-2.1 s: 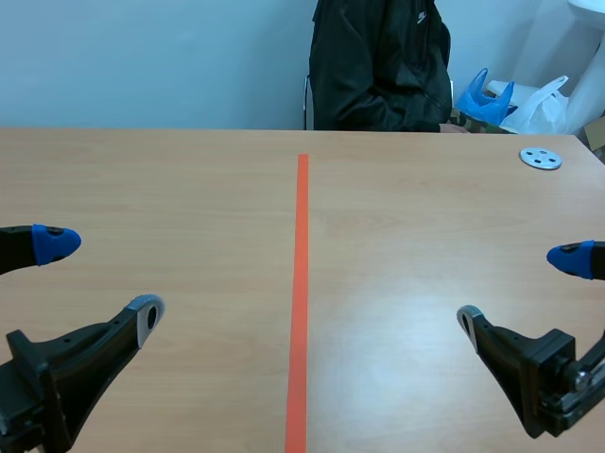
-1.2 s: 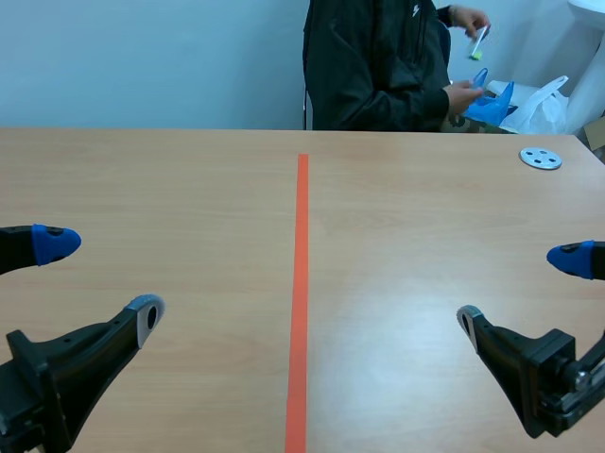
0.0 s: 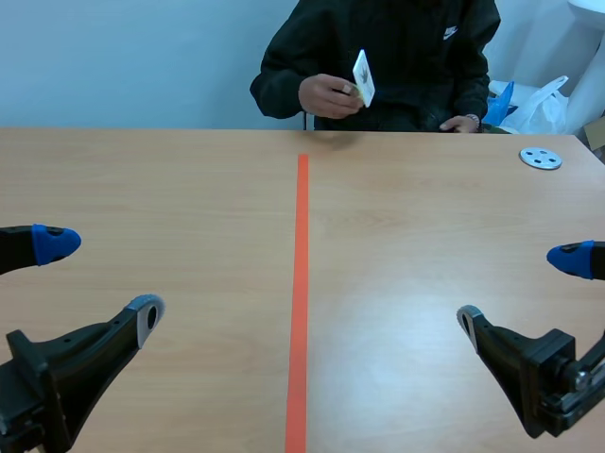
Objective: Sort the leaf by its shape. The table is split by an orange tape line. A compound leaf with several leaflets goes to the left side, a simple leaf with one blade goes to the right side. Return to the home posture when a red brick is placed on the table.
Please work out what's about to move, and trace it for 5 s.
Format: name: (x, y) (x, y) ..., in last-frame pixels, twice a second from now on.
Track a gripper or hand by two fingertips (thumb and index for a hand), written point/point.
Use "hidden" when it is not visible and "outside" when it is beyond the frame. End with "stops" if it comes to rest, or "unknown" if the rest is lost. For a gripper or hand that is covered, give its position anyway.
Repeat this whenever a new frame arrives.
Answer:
white card with star-shaped maple leaf: (363, 79) (301, 192) (301, 285) (302, 292) (302, 292) (302, 292) (302, 292) (302, 292) (302, 292) (303, 293) (308, 292)
hand on the left: (354, 89)/(362, 102) (300, 194)/(286, 215) (314, 281)/(280, 292) (316, 261)/(274, 274) outside outside outside (442, 125)/(448, 135) (440, 130)/(448, 137) outside outside
hand on the right: (441, 127)/(455, 134) outside outside outside outside outside outside (428, 123)/(442, 134) (432, 129)/(444, 138) stops
robot's left gripper: (70, 242)/(145, 295) (70, 242)/(145, 295) (70, 242)/(145, 295) (72, 256)/(147, 309) (101, 242)/(169, 308) (152, 266)/(206, 322) (215, 272)/(256, 328) (272, 262)/(312, 316) (299, 271)/(337, 328) (306, 282)/(327, 313) (314, 293)/(315, 294)

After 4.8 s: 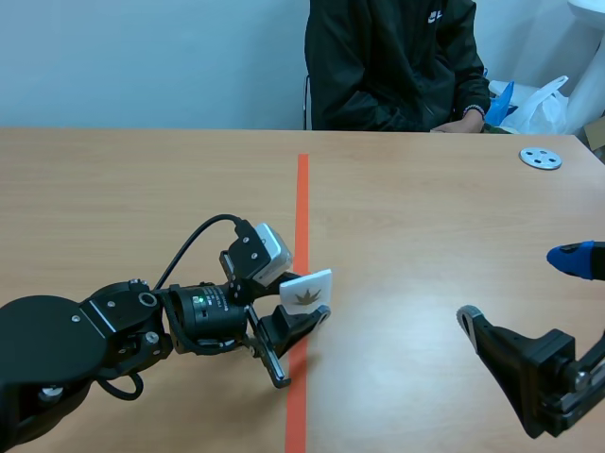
white card with star-shaped maple leaf: (306, 295) (310, 287) (265, 210) (132, 187) (82, 217) (76, 229) (79, 236) stops
white card with sprig of oval leaflets: hidden hidden hidden hidden hidden hidden hidden hidden hidden (475, 87) (464, 57)
hand on the left: outside outside outside (444, 131)/(452, 137) (444, 131)/(452, 137) (444, 131)/(452, 137) (444, 131)/(452, 137) (448, 129)/(456, 135) (448, 131)/(456, 137) (461, 126)/(469, 131) (456, 66)/(471, 72)
hand on the right: (432, 130)/(444, 138) (432, 130)/(444, 138) (449, 126)/(461, 131) (537, 103)/(547, 100) (493, 129)/(505, 133) outside (471, 132)/(480, 141) (530, 74)/(540, 74) outside (466, 83)/(476, 81) (478, 61)/(467, 73)
robot's left gripper: (311, 289)/(321, 303) (314, 292)/(315, 293) (247, 171)/(248, 171) (108, 162)/(109, 162) (73, 209)/(74, 209) (68, 216)/(69, 216) (62, 222)/(80, 218) (30, 198)/(91, 189) (69, 157)/(136, 173) (138, 235)/(207, 275) (150, 279)/(223, 316)

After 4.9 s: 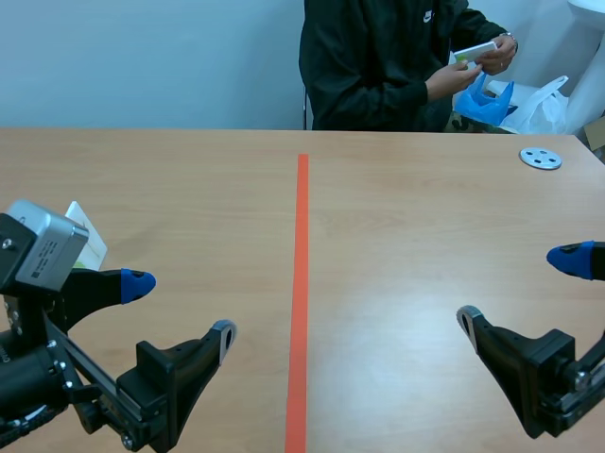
white card with sprig of oval leaflets: (474, 53) (427, 73) (282, 256) (292, 277) (300, 294) (300, 294) (300, 294) (301, 290) (308, 270) (315, 249) (343, 229)
hand on the left: (466, 63)/(481, 68) (416, 78)/(429, 88) (300, 257)/(262, 275) (386, 167)/(371, 184) (455, 102)/(459, 117) (454, 131)/(463, 135) outside outside outside outside outside
hand on the right: (483, 54)/(475, 62) (458, 88)/(435, 118) (456, 132)/(462, 138) (456, 133)/(462, 138) (456, 133)/(462, 139) outside outside outside outside outside outside
robot's left gripper: (148, 283)/(220, 320) (152, 275)/(225, 314) (152, 274)/(225, 313) (152, 274)/(225, 313) (152, 274)/(225, 313) (152, 274)/(225, 313) (137, 260)/(211, 297) (117, 246)/(192, 281) stops
robot's right gripper: (468, 319)/(549, 265) (468, 319)/(549, 265) (468, 319)/(549, 265) (469, 324)/(550, 270) (469, 331)/(549, 276) (412, 319)/(477, 271) (336, 318)/(390, 270) (263, 338)/(315, 285) (278, 326)/(302, 302) (293, 309)/(296, 306) (346, 215)/(350, 213)

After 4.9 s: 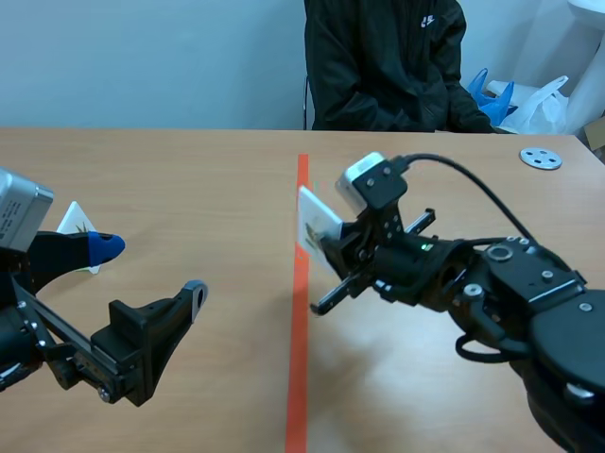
white card with sprig of oval leaflets: (320, 232) (433, 217) (525, 204) (525, 223) (523, 235) stops
white card with fern frond: hidden hidden hidden hidden hidden hidden (469, 106) (391, 144) (313, 183) (288, 226) (298, 272)
hand on the left: outside outside outside outside (452, 131)/(461, 135) outside (444, 136)/(452, 141) (379, 162)/(374, 175) (314, 189)/(297, 210) (296, 217)/(267, 240) (312, 247)/(269, 268)
hand on the right: outside outside outside outside (540, 101)/(542, 107) outside (490, 90)/(502, 85) outside outside outside outside
robot's left gripper: (117, 246)/(192, 281) (118, 246)/(192, 281) (118, 246)/(193, 282) (118, 246)/(193, 282) (118, 246)/(193, 282) (118, 246)/(193, 282) (119, 247)/(193, 283) (126, 251)/(198, 290) stops
robot's right gripper: (325, 238)/(329, 235) (467, 181)/(472, 181) (523, 208)/(528, 209) (527, 234)/(531, 235) (504, 232)/(539, 237) (533, 168)/(598, 169) (526, 201)/(602, 184) (477, 265)/(555, 239) (441, 279)/(517, 247) stops

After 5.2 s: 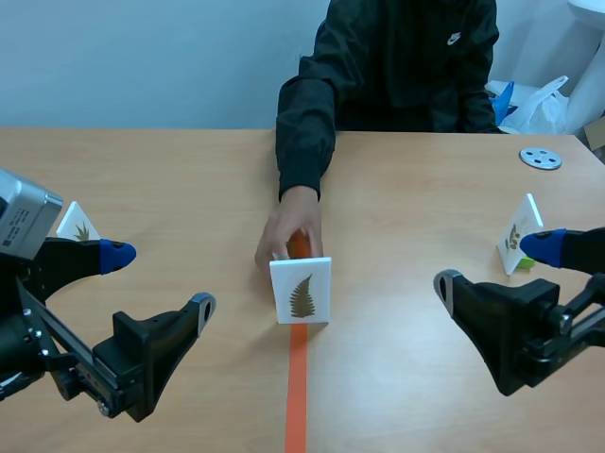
white card with fern frond: (302, 291) (302, 291) (302, 292) (303, 293) (303, 294) (366, 266) (430, 237) (493, 209) (515, 228) (537, 247) (540, 258)
hand on the left: (318, 260)/(269, 279) outside outside outside outside outside outside (442, 127)/(454, 132) (442, 103)/(457, 107) (442, 79)/(461, 82) (441, 71)/(455, 72)
hand on the right: outside outside outside outside outside outside outside outside outside (473, 51)/(476, 61) (462, 75)/(472, 89)
robot's right gripper: (443, 286)/(520, 251) (395, 291)/(461, 252) (326, 311)/(378, 262) (272, 330)/(316, 284) (283, 320)/(300, 300) (296, 303)/(300, 299) (346, 236)/(350, 233) (480, 223)/(485, 222) (521, 246)/(526, 246) (531, 253)/(536, 254) (533, 266)/(540, 266)

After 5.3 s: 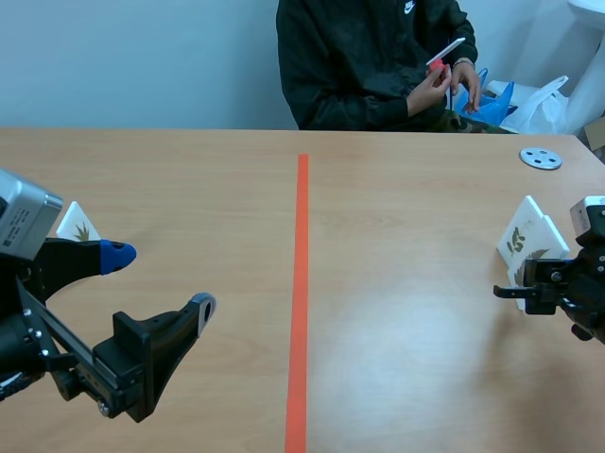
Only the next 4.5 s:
white card with branched lobed leaf: (444, 54) (426, 48) (370, 74) (308, 213) (298, 292) stops
hand on the left: (441, 69)/(450, 69) (422, 64)/(432, 66) (359, 86)/(371, 98) (300, 218)/(293, 244) (311, 283)/(271, 295) (313, 281)/(269, 293) outside outside outside outside
hand on the right: (455, 93)/(469, 109) (450, 103)/(462, 119) (472, 132)/(481, 141) outside outside outside outside outside outside outside
robot's right gripper: (525, 266)/(548, 266) (533, 221)/(583, 223) (538, 191)/outside (512, 259)/(601, 235) (469, 283)/(553, 258) (450, 291)/(533, 263) (411, 284)/(492, 246) (348, 294)/(416, 241) (301, 311)/(355, 259) (270, 327)/(310, 283)

